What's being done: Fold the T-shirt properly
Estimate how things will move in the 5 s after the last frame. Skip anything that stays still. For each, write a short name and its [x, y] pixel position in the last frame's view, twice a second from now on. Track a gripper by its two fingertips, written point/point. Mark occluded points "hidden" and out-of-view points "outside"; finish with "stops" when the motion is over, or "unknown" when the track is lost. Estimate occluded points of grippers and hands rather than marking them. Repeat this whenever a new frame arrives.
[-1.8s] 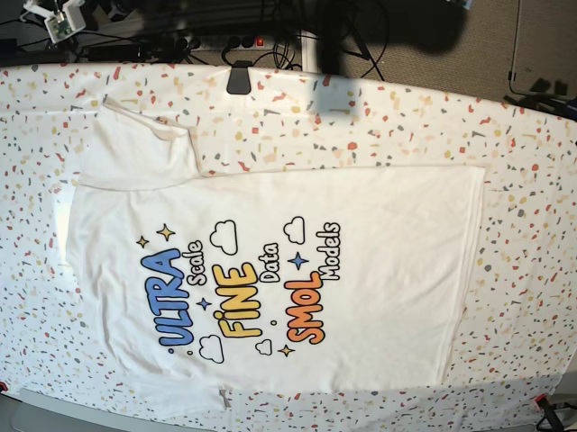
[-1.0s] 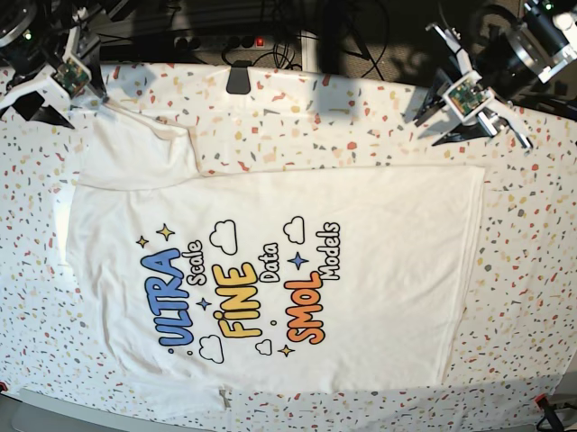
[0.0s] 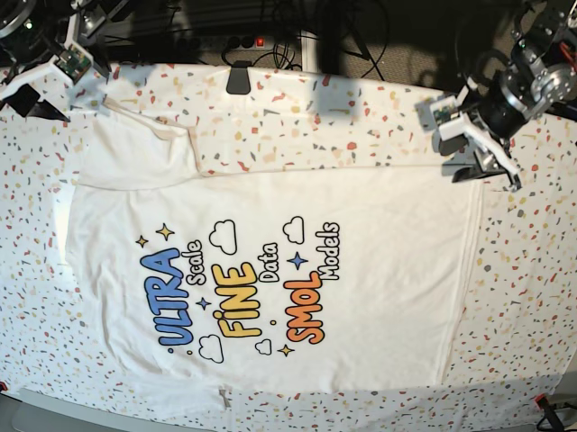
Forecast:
white printed T-shirt: [259, 269] [259, 269] [259, 269] [260, 269] [261, 269] [261, 269] [261, 270] [261, 271] [262, 273] [263, 275] [264, 281]
robot's left gripper: [457, 182]/[447, 156] [461, 180]/[460, 157] [455, 190]/[454, 179] [460, 185]/[460, 184] [456, 191]/[456, 190] [456, 191]/[456, 190] [456, 191]/[456, 190] [456, 191]/[456, 190] [456, 191]/[456, 190] [456, 191]/[455, 190] [445, 207]/[445, 206]
robot's right gripper: [117, 68]/[85, 112] [117, 68]/[85, 112] [117, 68]/[85, 112] [113, 74]/[82, 118] [103, 80]/[72, 119] [136, 96]/[114, 135] [148, 109]/[128, 146] [136, 130]/[127, 147] [142, 136]/[141, 137] [130, 167]/[129, 168] [130, 203]/[129, 205]

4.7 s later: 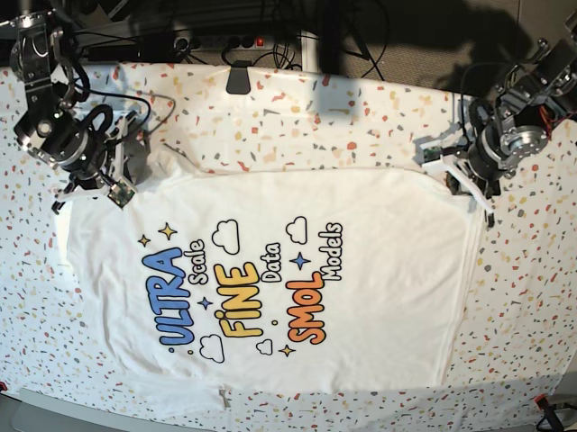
white printed T-shirt: [263, 275] [264, 285] [265, 295] [266, 302] [267, 305] [268, 308] stops
robot's left gripper: [456, 195]/[456, 194] [441, 221]/[441, 220] [442, 240]/[442, 239] [446, 263]/[445, 262] [452, 260]/[452, 260] [440, 274]/[440, 273] [455, 259]/[455, 258] [452, 279]/[451, 278] [447, 277]/[447, 276] stops
robot's right gripper: [134, 184]/[133, 185] [131, 208]/[130, 209] [118, 238]/[117, 239] [142, 260]/[141, 261] [158, 276]/[157, 278] [153, 305]/[152, 306] [140, 317]/[139, 318] [138, 315]/[137, 316] [148, 312]/[128, 339] [137, 350]/[107, 374] [156, 333]/[126, 359]

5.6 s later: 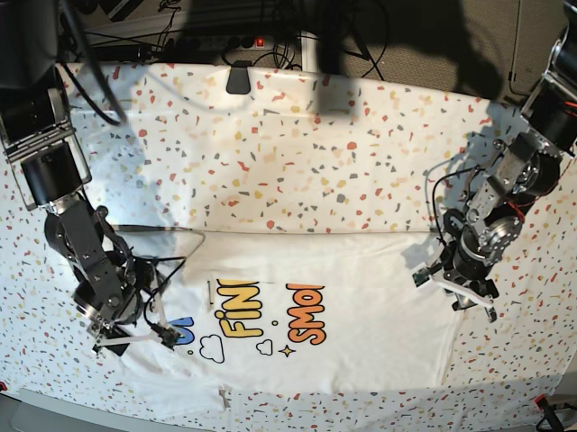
white printed T-shirt: [268, 311] [268, 311] [268, 311] [268, 311] [268, 311] [267, 310] [263, 305] [258, 296] [248, 263] [254, 235] [252, 223]
robot's left gripper: [458, 310]/[450, 293] [433, 278]/[427, 259] [422, 239]/[418, 220] [429, 248]/[426, 232] [434, 251]/[430, 236] [431, 244]/[431, 243] [428, 240]/[428, 239] [433, 217]/[433, 216] [428, 187]/[428, 186] [434, 148]/[434, 147] [430, 127]/[430, 126]
robot's right gripper: [158, 299]/[137, 332] [130, 257]/[109, 289] [136, 205]/[119, 238] [133, 212]/[129, 250] [142, 226]/[137, 264] [151, 230]/[150, 240] [138, 233]/[138, 234] [130, 209]/[130, 210] [115, 172]/[114, 173] [120, 137]/[120, 138] [115, 95]/[115, 96]

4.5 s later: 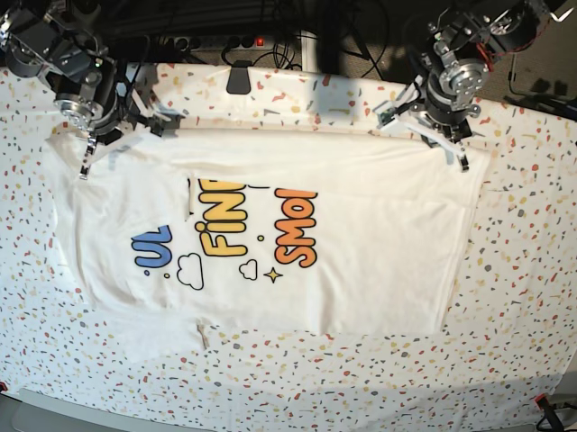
white printed T-shirt: [254, 235] [252, 223] [251, 210] [249, 198] [251, 197] [252, 193] stops
robot's left gripper: [434, 148]/[434, 147] [430, 127]/[430, 126] [436, 116]/[436, 115] [437, 114]/[436, 113] [437, 112]/[437, 112] [438, 104]/[437, 103] [438, 104]/[437, 103] [444, 115]/[437, 100] [450, 119]/[443, 104] [449, 102]/[440, 86] [451, 97]/[443, 81]
robot's right gripper: [120, 137]/[120, 138] [115, 95]/[115, 96] [113, 87]/[113, 88] [114, 87]/[113, 88] [118, 85]/[118, 86] [119, 74]/[119, 75] [119, 73]/[119, 74] [118, 65]/[114, 81] [125, 69]/[121, 86] [124, 69]/[120, 86] [157, 69]/[152, 87]

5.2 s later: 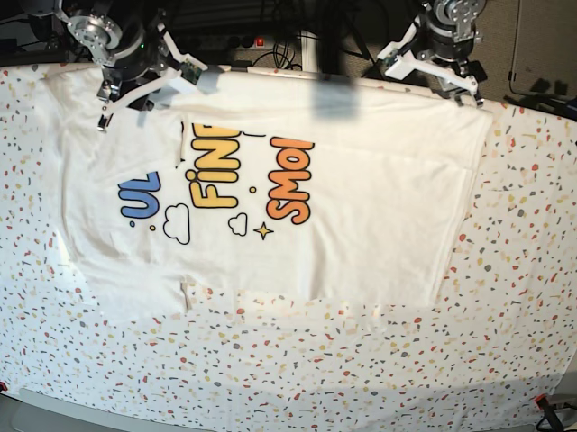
robot's left gripper: [452, 98]/[444, 82] [458, 167]/[447, 153] [434, 219]/[418, 205] [407, 227]/[392, 213] [394, 230]/[378, 215] [394, 290]/[377, 275] [394, 359]/[375, 344] [439, 377]/[424, 365] [460, 333]/[446, 327] [454, 327]/[441, 329] [446, 285]/[433, 288]
robot's right gripper: [160, 90]/[153, 108] [167, 163]/[155, 179] [122, 211]/[106, 224] [120, 224]/[103, 234] [113, 226]/[94, 234] [131, 271]/[110, 280] [140, 293]/[119, 302] [139, 317]/[120, 324] [175, 325]/[157, 332] [228, 316]/[208, 323] [244, 269]/[225, 276]

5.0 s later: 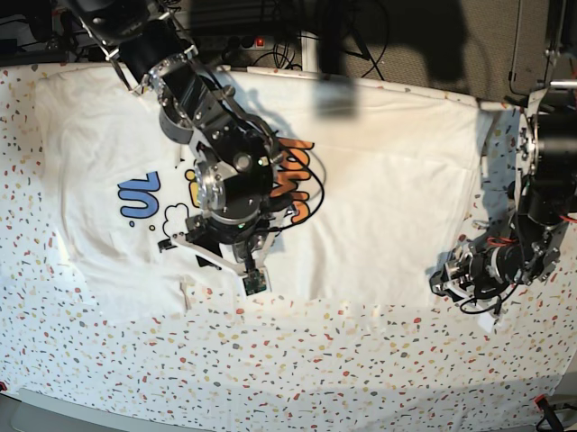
robot's left gripper: [446, 285]/[433, 288] [435, 287]/[422, 290] [445, 290]/[431, 292] [451, 293]/[438, 296] [424, 289]/[412, 293] [429, 296]/[417, 300] [428, 301]/[420, 303] [426, 301]/[425, 301] stops
robot's right gripper: [244, 269]/[225, 276] [238, 268]/[219, 274] [238, 267]/[219, 273] [236, 264]/[217, 271] [236, 264]/[217, 271] [236, 264]/[217, 271] [236, 264]/[217, 271] [236, 264]/[217, 271] [205, 287]/[187, 293] [149, 320]/[133, 318] [77, 295]/[59, 292]

